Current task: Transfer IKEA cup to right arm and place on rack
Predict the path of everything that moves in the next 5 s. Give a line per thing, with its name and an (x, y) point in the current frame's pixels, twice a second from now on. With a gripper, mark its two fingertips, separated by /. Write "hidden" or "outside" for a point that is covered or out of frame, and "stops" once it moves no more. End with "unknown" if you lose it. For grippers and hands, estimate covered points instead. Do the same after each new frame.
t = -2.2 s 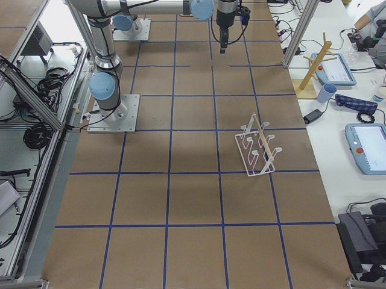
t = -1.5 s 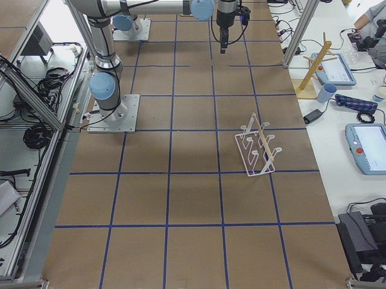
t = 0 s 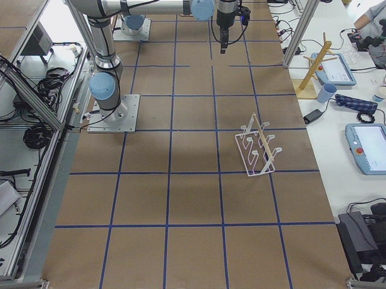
robot's left gripper: outside outside outside outside outside/(201, 1) (203, 0)/(200, 2) (202, 1)/(202, 1) (209, 0)/(208, 1) (214, 5)/(214, 5) (213, 11)/(213, 11) (212, 1)/(212, 0)
robot's right gripper: (222, 42)/(223, 54) (222, 42)/(223, 54) (222, 42)/(222, 54) (222, 42)/(222, 54) (222, 42)/(222, 54) (222, 42)/(223, 54) (223, 42)/(223, 54) (223, 42)/(223, 54) (222, 42)/(223, 54) (223, 45)/(226, 58) (225, 41)/(231, 57)

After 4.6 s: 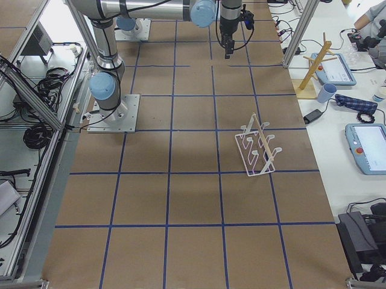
robot's left gripper: (213, 10)/(213, 10) outside outside outside outside outside outside stops
robot's right gripper: (224, 46)/(227, 59) (224, 37)/(230, 54) (219, 10)/(222, 30) outside/(205, 13) outside/(198, 10) outside/(192, 8) outside/(185, 6) outside/(182, 6) stops

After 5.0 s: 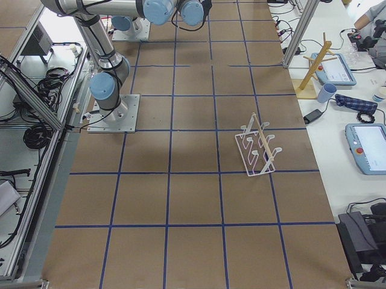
light blue cup: hidden hidden hidden hidden hidden hidden hidden (224, 102) (231, 111) (240, 121) (243, 121)
robot's left gripper: outside outside outside outside (183, 1)/outside (188, 7)/outside (194, 10)/(199, 2) (196, 4)/(200, 5) outside stops
robot's right gripper: outside/(183, 4) outside/(183, 1) outside outside outside outside/(185, 3) (193, 17)/(193, 33) (214, 73)/(218, 86) (231, 107)/(239, 115) (240, 114)/(249, 123) (243, 114)/(252, 123)

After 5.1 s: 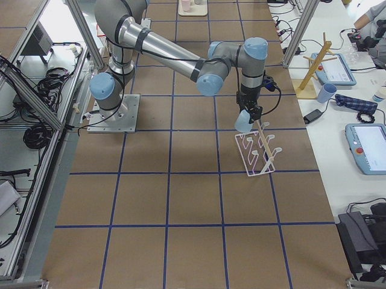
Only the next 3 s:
light blue cup: (244, 122) (245, 123) (244, 126) (243, 130) stops
robot's right gripper: (243, 115)/(251, 124) (244, 116)/(252, 125) (244, 115)/(254, 127) (248, 105)/(259, 118) (237, 65)/(241, 79) (219, 41)/(219, 53) (220, 40)/(221, 51)

